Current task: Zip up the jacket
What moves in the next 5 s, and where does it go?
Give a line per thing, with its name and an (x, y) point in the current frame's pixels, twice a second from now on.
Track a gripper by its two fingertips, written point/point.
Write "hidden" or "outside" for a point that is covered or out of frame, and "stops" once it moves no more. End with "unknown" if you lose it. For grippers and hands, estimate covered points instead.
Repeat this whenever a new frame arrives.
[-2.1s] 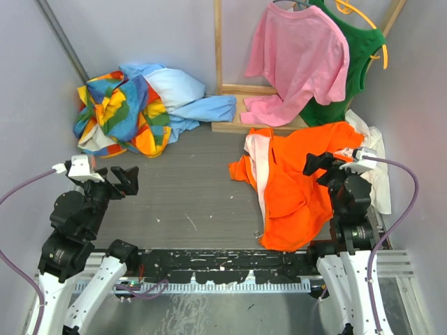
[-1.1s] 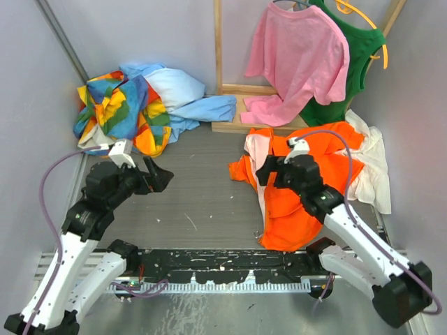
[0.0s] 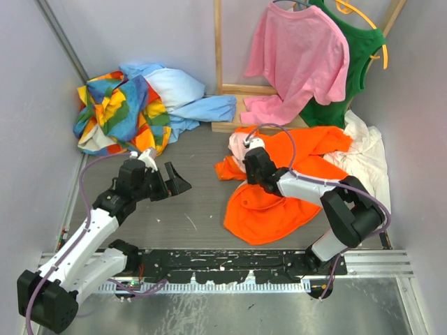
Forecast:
orange jacket with pink lining: (281, 179) (251, 180) (248, 181) (243, 176) (227, 148) (216, 141) (222, 156) (227, 159) (221, 167) stops
robot's left gripper: (172, 191)/(190, 185) (173, 187)/(191, 180) (186, 190)/(203, 182) (198, 174)/(200, 174) (158, 107)/(159, 106) (152, 116)/(153, 116) (178, 136)/(179, 136) (225, 141)/(226, 142) (234, 148)/(247, 151) (177, 179)/(196, 179) (178, 204)/(196, 201)
robot's right gripper: (248, 175)/(250, 174) (220, 178)/(222, 177) (222, 186)/(233, 181) (236, 175)/(238, 174) (274, 108)/(274, 108) (273, 99)/(274, 99) (266, 117)/(269, 116) (249, 133)/(253, 132) (249, 146)/(261, 144) (235, 176)/(252, 169) (222, 196)/(237, 191)

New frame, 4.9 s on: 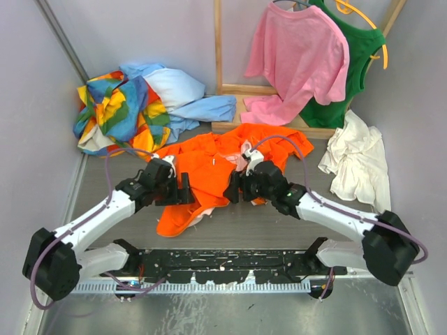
orange jacket with pink lining: (221, 167) (221, 167) (225, 167) (226, 171) (226, 172) (226, 170) (227, 162) (224, 165) (225, 164) (223, 151) (213, 131)
robot's left gripper: (174, 202)/(194, 200) (188, 213)/(205, 211) (187, 205)/(205, 203) (189, 206)/(209, 209) (210, 204)/(229, 215) (209, 204)/(212, 206) (200, 193)/(201, 193) (196, 199)/(197, 199) (185, 188)/(186, 188) (185, 173)/(186, 173) (173, 134)/(174, 134)
robot's right gripper: (224, 194)/(239, 189) (236, 173)/(237, 173) (258, 148)/(259, 148) (264, 147)/(265, 147) (261, 147)/(261, 147) (260, 147)/(261, 147) (255, 117)/(256, 117) (244, 136)/(254, 136) (257, 152)/(275, 151) (250, 190)/(267, 189) (254, 165)/(254, 165)

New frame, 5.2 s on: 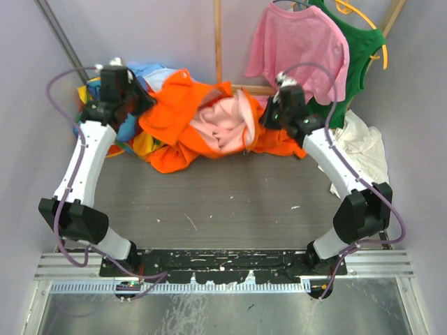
orange jacket with pink lining: (210, 124) (213, 123) (222, 148) (225, 159) (226, 165) stops
robot's left gripper: (154, 102)/(155, 102) (151, 118)/(152, 118) (181, 161)/(181, 161) (192, 207)/(196, 205) (181, 196)/(195, 190) (193, 184)/(211, 185) (218, 191)/(235, 194) (229, 199)/(235, 200) (230, 207)/(232, 207) (233, 215)/(234, 215) (231, 213)/(232, 213)
robot's right gripper: (262, 122)/(262, 122) (266, 118)/(267, 118) (254, 154)/(254, 154) (249, 191)/(251, 191) (255, 173)/(265, 173) (262, 140)/(274, 142) (256, 132)/(268, 136) (253, 132)/(256, 133) (232, 120)/(232, 120) (211, 134)/(214, 133) (221, 132)/(228, 131)

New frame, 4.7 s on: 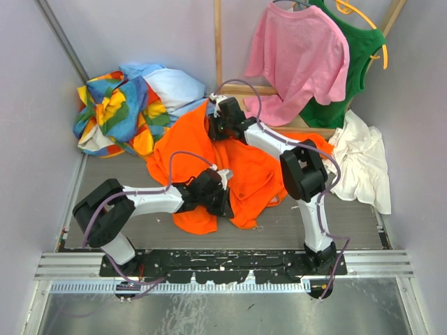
robot's left gripper: (232, 216)/(234, 217) (230, 210)/(231, 210) (228, 214)/(229, 214) (228, 215)/(229, 215) (232, 211)/(233, 211) (254, 204)/(254, 204) (226, 208)/(226, 208) (216, 211)/(219, 211) (207, 206)/(217, 205) (208, 225)/(219, 225) (220, 232)/(229, 232)
robot's right gripper: (209, 137)/(213, 136) (228, 126)/(238, 125) (246, 109)/(259, 111) (239, 121)/(252, 126) (254, 112)/(255, 113) (274, 92)/(274, 91) (229, 116)/(232, 115) (214, 116)/(221, 113) (217, 120)/(231, 115) (237, 178)/(252, 174) (240, 195)/(254, 191)

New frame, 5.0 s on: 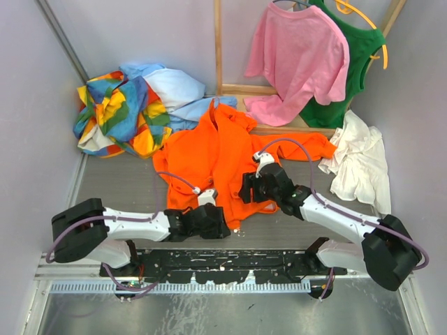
robot's left gripper: (221, 232)/(229, 231) (226, 226)/(228, 225) (218, 214)/(219, 214) (213, 228)/(213, 228) (212, 226)/(213, 226) (213, 220)/(214, 221) (215, 219)/(216, 219) (217, 218)/(218, 218) (211, 206)/(219, 212) (206, 210)/(218, 216) (212, 208)/(219, 211)
robot's right gripper: (239, 194)/(254, 190) (238, 197)/(252, 193) (253, 187)/(270, 187) (245, 188)/(262, 183) (225, 216)/(234, 204) (221, 224)/(224, 205) (220, 226)/(221, 207) (218, 222)/(219, 213) (220, 212)/(220, 211) (222, 206)/(222, 206) (222, 203)/(222, 203)

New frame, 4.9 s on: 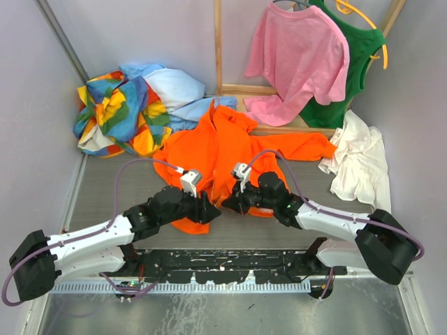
robot's left gripper: (211, 207)/(220, 211) (214, 209)/(216, 209) (207, 204)/(208, 204) (204, 205)/(211, 208) (201, 198)/(213, 201) (216, 195)/(221, 197) (214, 199)/(214, 199) (210, 194)/(217, 198) (224, 197)/(229, 200) (230, 199)/(230, 200) (228, 197)/(228, 197)
robot's right gripper: (222, 204)/(222, 204) (222, 202)/(222, 202) (227, 197)/(227, 197) (226, 195)/(227, 195) (227, 196)/(227, 196) (226, 196)/(226, 195) (228, 198)/(228, 198) (229, 199)/(229, 199) (229, 202)/(229, 201) (231, 200)/(235, 193) (229, 210)/(235, 201)

